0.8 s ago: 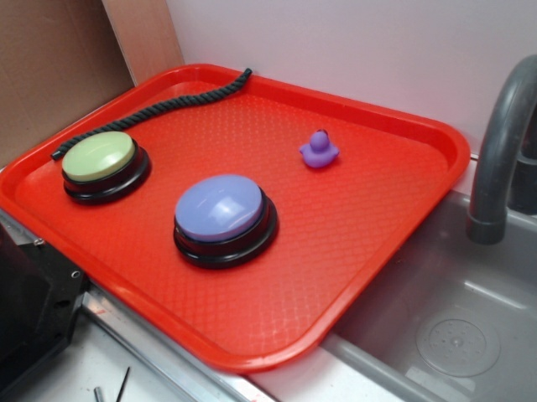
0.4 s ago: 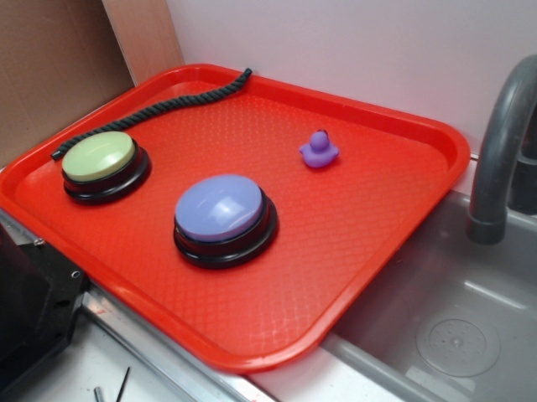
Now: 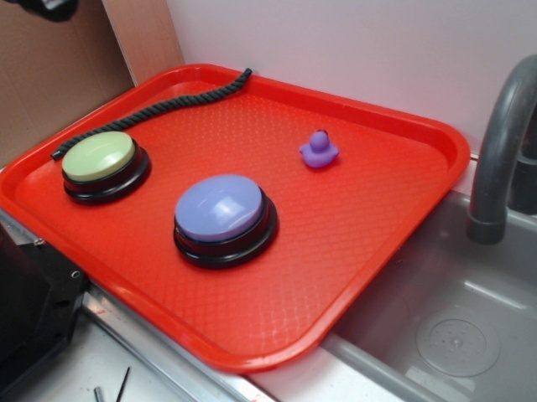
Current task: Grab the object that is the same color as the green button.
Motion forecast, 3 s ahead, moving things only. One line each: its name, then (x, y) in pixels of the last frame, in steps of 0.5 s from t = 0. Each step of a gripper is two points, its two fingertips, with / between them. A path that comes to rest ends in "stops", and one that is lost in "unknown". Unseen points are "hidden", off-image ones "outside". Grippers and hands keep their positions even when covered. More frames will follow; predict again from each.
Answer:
robot's right gripper: outside/(67, 13) (116, 26)/(145, 45) (162, 44)/(182, 61) (180, 87)/(194, 106) (178, 97)/(190, 115) (184, 102)/(188, 111) (186, 104)/(189, 111)

